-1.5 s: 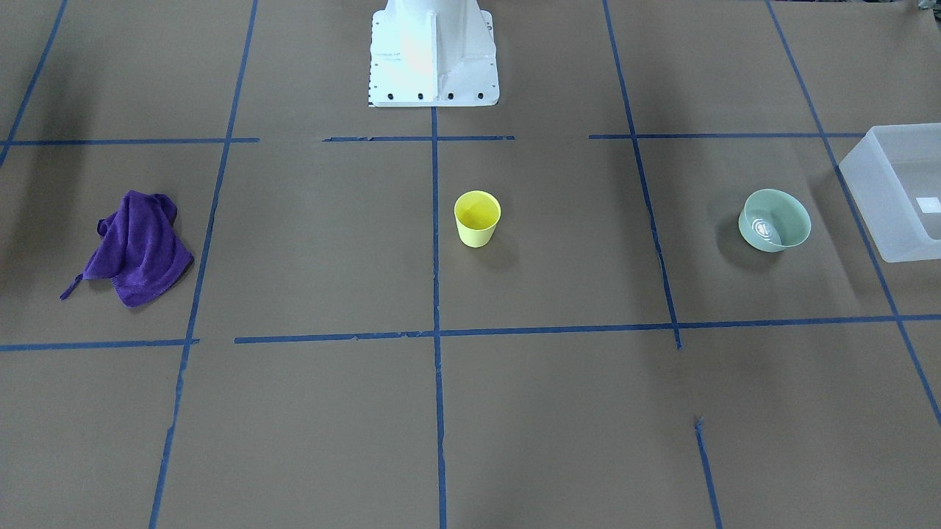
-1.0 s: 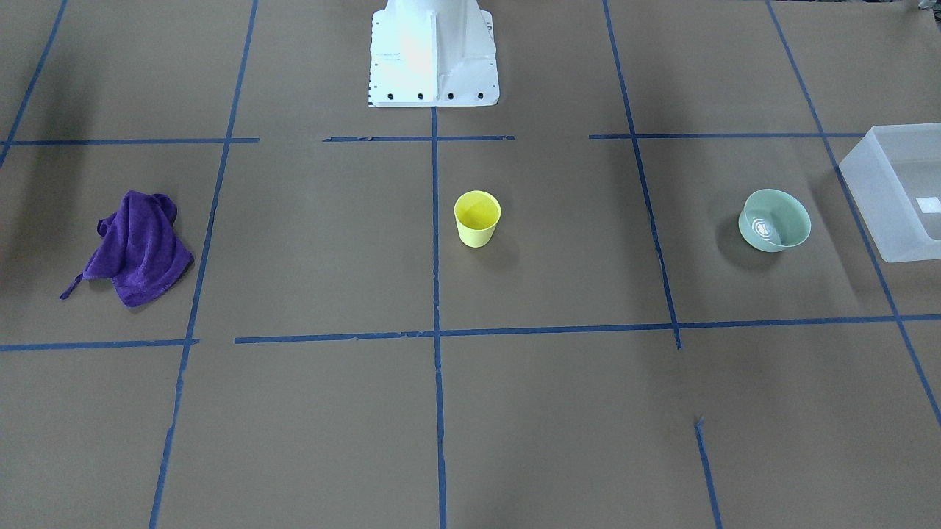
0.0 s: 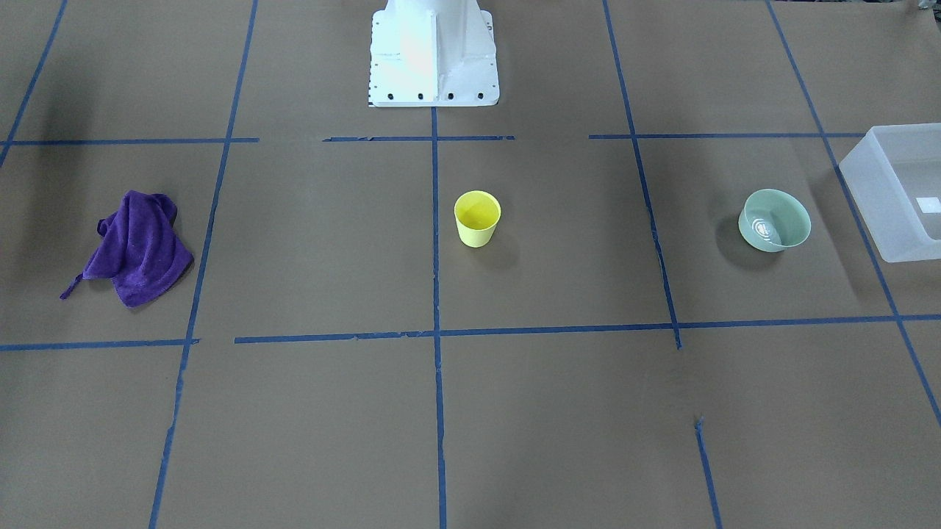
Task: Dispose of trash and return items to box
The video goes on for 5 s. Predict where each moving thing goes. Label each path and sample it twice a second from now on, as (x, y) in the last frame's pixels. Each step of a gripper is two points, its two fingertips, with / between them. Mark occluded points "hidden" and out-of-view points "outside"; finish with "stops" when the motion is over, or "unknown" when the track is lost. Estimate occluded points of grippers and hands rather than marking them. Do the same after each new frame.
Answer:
yellow cup: (476, 217) (476, 217) (476, 217) (476, 217) (476, 217) (476, 217) (474, 211) (540, 213) (668, 209) (797, 198) hidden
robot's left gripper: outside (915, 222)/(854, 194) (700, 237)/(645, 217) (573, 211)/(522, 214) (530, 207)/(497, 216) (514, 206)/(489, 213) (494, 202)/(491, 202) (536, 201)/(535, 201) (688, 201)/(687, 201) (902, 185)/(901, 185) outside

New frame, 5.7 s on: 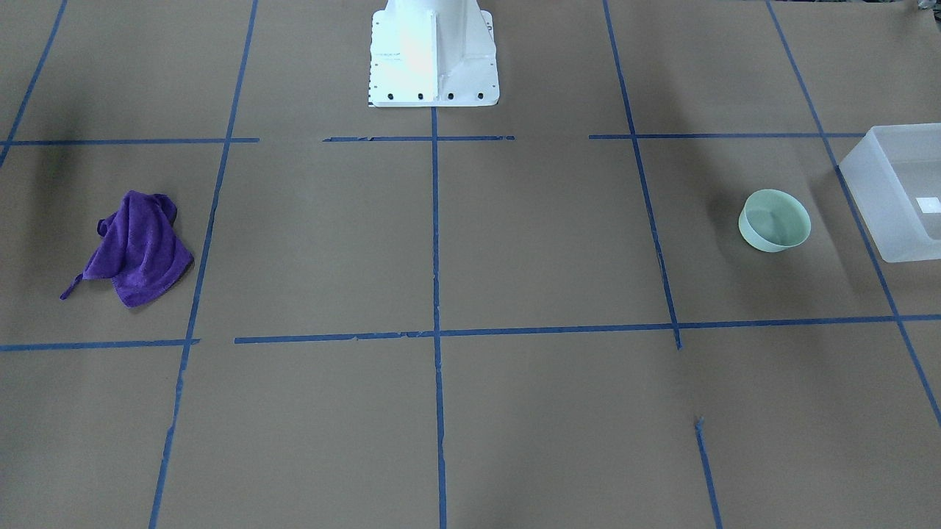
yellow cup: hidden hidden (909, 165) (902, 169) (895, 174) stops
robot's left gripper: outside outside (937, 164)/(936, 163) (921, 166)/(918, 165) (935, 174)/(908, 162) outside/(909, 186) outside/(918, 195) outside/(927, 201) outside/(931, 201) stops
robot's right gripper: outside outside outside outside outside outside (61, 182)/outside (120, 175)/(64, 186) (148, 201)/(104, 206) (123, 212)/(118, 212) (35, 223)/(32, 224)

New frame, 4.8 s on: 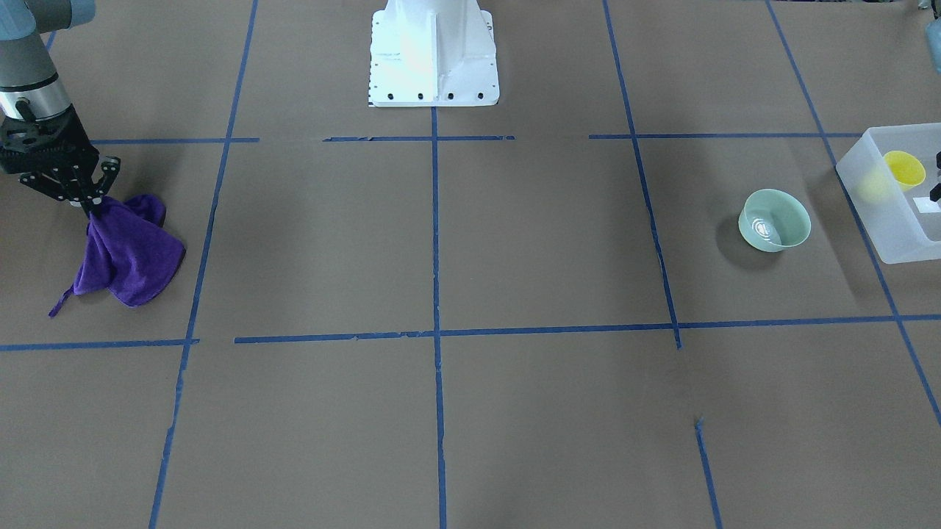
pale green bowl: (775, 220) (775, 220) (775, 220) (775, 220) (775, 220) (775, 220) (775, 220) (789, 207) (802, 193) (812, 184) hidden
robot's left gripper: outside/(934, 200) outside/(940, 201) outside outside/(917, 201) (935, 218)/(872, 205) (852, 231)/(820, 229) (826, 225)/(800, 223) (802, 220)/(801, 220) (787, 200)/(786, 200) (889, 188)/(888, 188) outside
robot's right gripper: (97, 217)/(95, 217) outside outside outside outside outside stops

